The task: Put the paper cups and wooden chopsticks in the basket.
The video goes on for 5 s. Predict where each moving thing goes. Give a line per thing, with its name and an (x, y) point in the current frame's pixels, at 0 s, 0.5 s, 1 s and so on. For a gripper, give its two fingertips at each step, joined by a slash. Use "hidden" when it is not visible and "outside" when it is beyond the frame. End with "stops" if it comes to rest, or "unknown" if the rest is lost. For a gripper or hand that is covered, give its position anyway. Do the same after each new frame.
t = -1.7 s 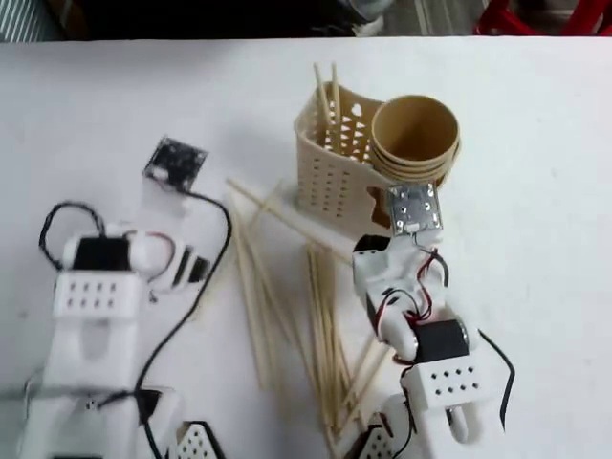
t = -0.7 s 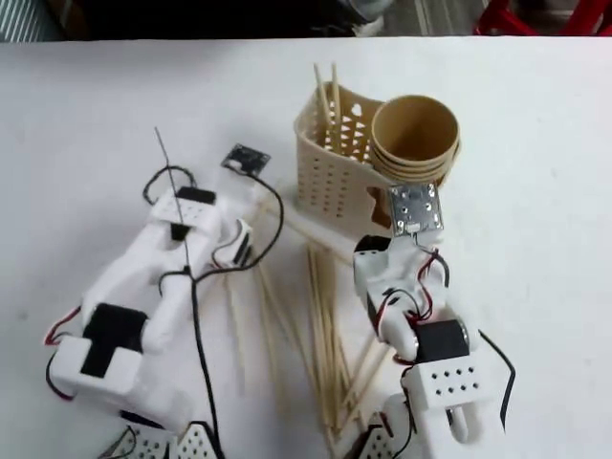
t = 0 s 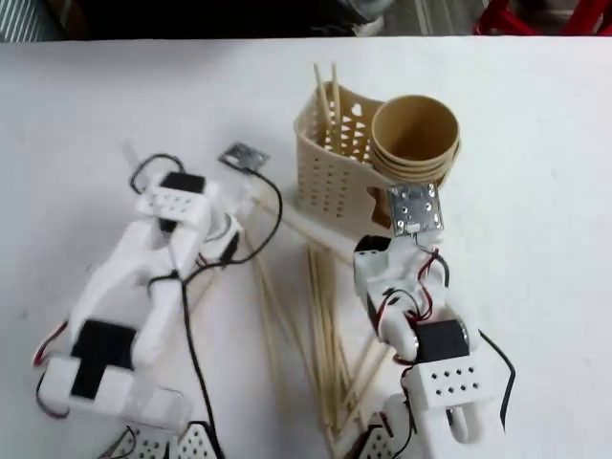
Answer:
wooden chopstick: (208, 285) (210, 283) (210, 282) (210, 282) (211, 282) (213, 271) (217, 253) (205, 189) (233, 120) (284, 80) (301, 100)
wooden chopstick: (229, 250) (229, 250) (229, 250) (229, 250) (229, 250) (226, 247) (220, 241) (212, 228) hidden (243, 211) (247, 207)
left gripper: (214, 256)/(227, 262) (220, 248)/(235, 255) (223, 242)/(242, 250) (220, 244)/(247, 255) (222, 255)/(245, 264) (222, 249)/(236, 256) (220, 234)/(229, 239) (199, 189)/(208, 192) (226, 123)/(237, 127) (274, 77)/(288, 80) (282, 74)/(299, 77)

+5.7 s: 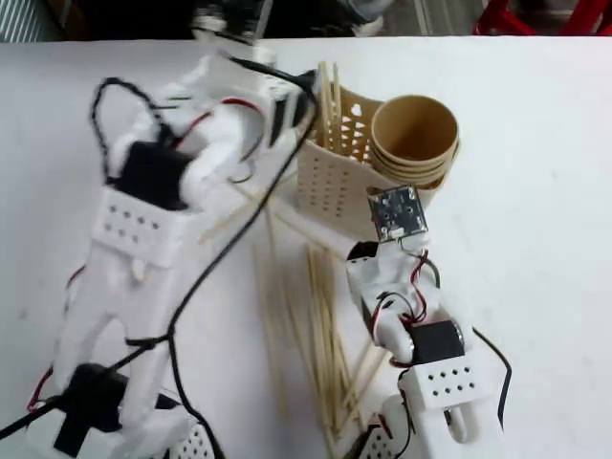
wooden chopstick: (253, 201) (253, 201) (253, 201) (249, 190) (227, 136) (262, 80) (324, 66) (348, 93) (352, 127) (354, 148) (354, 148)
left gripper: (292, 69)/(316, 73) (269, 121)/(290, 127) (246, 172)/(265, 181) (228, 200)/(241, 208) (214, 147)/(224, 152) (260, 71)/(271, 74) (328, 29)/(339, 32) (330, 46)/(345, 48) (297, 78)/(318, 81) (255, 120)/(277, 123) (198, 177)/(215, 179)
right gripper: (359, 244)/(370, 243) (359, 244)/(370, 243) (359, 244)/(370, 243) (359, 244)/(370, 243) (359, 244)/(370, 243) (359, 244)/(370, 243) (359, 244)/(370, 243) (359, 244)/(370, 243) (359, 244)/(370, 243) (352, 253)/(365, 251) (336, 276)/(352, 270)

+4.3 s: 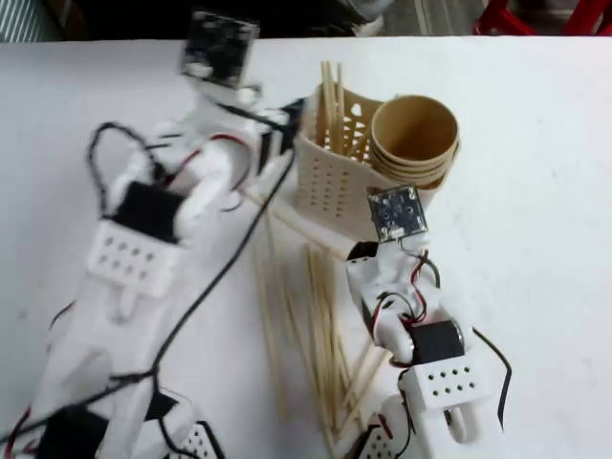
wooden chopstick: (332, 335) (332, 335) (332, 335) (332, 335) (331, 335) (317, 338) (311, 339) (316, 333) (324, 324) (330, 306) (355, 210)
wooden chopstick: (318, 335) (318, 335) (318, 335) (318, 335) (317, 335) (315, 335) (312, 335) (309, 335) stops
left gripper: (277, 98)/(302, 100) (221, 155)/(240, 156) (164, 211)/(178, 212) (146, 239)/(157, 240) (151, 244)/(162, 245) stops
right gripper: (359, 244)/(370, 243) (343, 267)/(357, 262) (327, 289)/(345, 281) (314, 305)/(336, 295) (307, 313)/(331, 303) (308, 314)/(328, 306) (306, 315)/(324, 308) (308, 313)/(323, 307) (311, 311)/(323, 306) (319, 299)/(330, 294) (347, 198)/(360, 193)

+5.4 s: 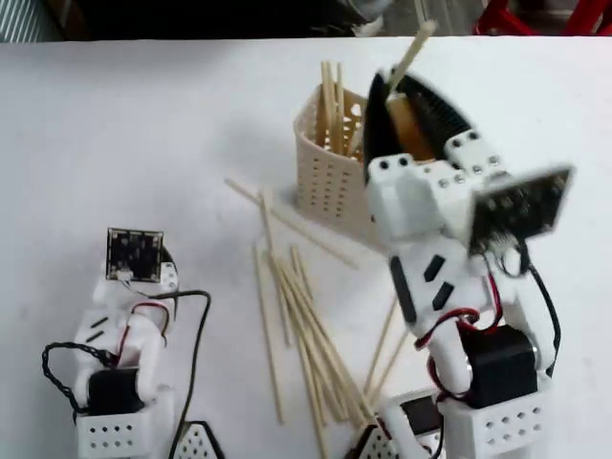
wooden chopstick: (384, 94) (373, 62) (362, 108) (350, 170) (350, 170) (350, 170) (350, 170) (350, 170) hidden hidden hidden
wooden chopstick: (321, 342) (321, 342) (321, 342) (321, 342) (321, 342) (321, 342) (321, 339) (322, 291) (328, 181) (338, 90) (345, 60)
wooden chopstick: (330, 346) (330, 346) (330, 346) (330, 346) (330, 346) (330, 346) (328, 343) (329, 293) (335, 181) (345, 89) (349, 60)
right gripper: (380, 73)/(395, 69) (366, 42)/(383, 41) (349, 97)/(373, 91) (321, 216)/(348, 208) (303, 304)/(325, 293) (301, 325)/(321, 314) (303, 323)/(317, 315) (308, 283)/(322, 277) (319, 197)/(338, 192) (330, 98)/(353, 94) (335, 42)/(356, 40)

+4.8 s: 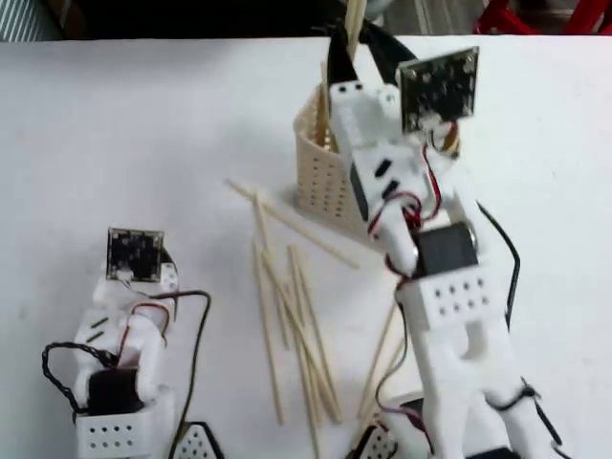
wooden chopstick: (272, 269) (272, 269) (272, 269) (272, 269) (272, 269) (272, 269) (272, 269) (272, 269) (263, 270) (238, 267) (236, 265)
wooden chopstick: (268, 333) (268, 333) (268, 333) (268, 333) (268, 333) (268, 333) (268, 333) (268, 333) (268, 333) (229, 331) (229, 328)
wooden chopstick: (348, 53) (339, 72) (349, 143) stops
wooden chopstick: (353, 53) (344, 72) hidden hidden (355, 153) stops
wooden chopstick: (301, 335) (301, 335) (301, 335) (301, 335) (301, 335) (301, 335) (301, 335) (301, 335) (290, 323) (239, 277) (237, 258)
left gripper: (151, 244)/(162, 245) (151, 244)/(162, 245) (151, 244)/(162, 245) (154, 250)/(165, 251) (170, 255)/(181, 257) (211, 261)/(225, 266) (249, 273)/(270, 282) (261, 285)/(285, 293) (253, 282)/(273, 288) (235, 277)/(246, 280) (232, 262)/(243, 265)
right gripper: (338, 26)/(361, 23) (330, 67)/(349, 65) (338, 83)/(369, 72) (352, 185)/(373, 180) (382, 241)/(394, 240) (415, 232)/(424, 232) (420, 230)/(429, 230) stops

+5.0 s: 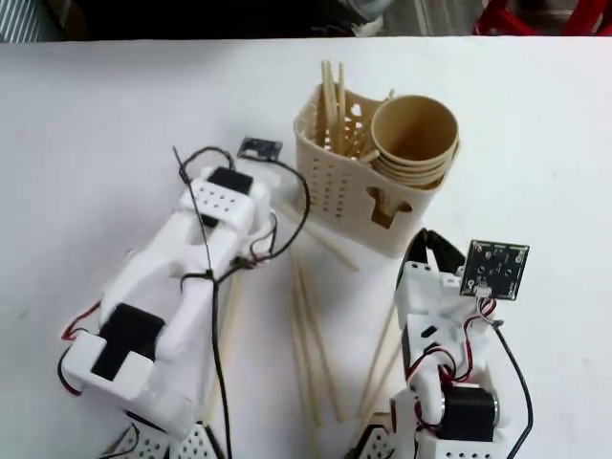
wooden chopstick: (236, 265) (236, 265) (236, 265) (236, 265) (236, 265) (236, 265) (236, 265) (236, 265) (235, 265) (225, 253) (225, 215)
wooden chopstick: (229, 328) (229, 328) (229, 328) (229, 328) (229, 328) (229, 328) (229, 328) (229, 328) (225, 328) (207, 285) (203, 268)
wooden chopstick: (237, 258) (246, 175) (257, 96) (288, 62) (333, 101) (352, 137) stops
left gripper: (232, 262)/(243, 265) (241, 176)/(251, 179) (247, 83)/(258, 85) (278, 22)/(290, 23) (312, 47)/(330, 50) (258, 115)/(285, 122) (232, 212)/(258, 224) (229, 262)/(254, 271) (229, 266)/(249, 271) (223, 246)/(235, 250) (222, 203)/(233, 208)

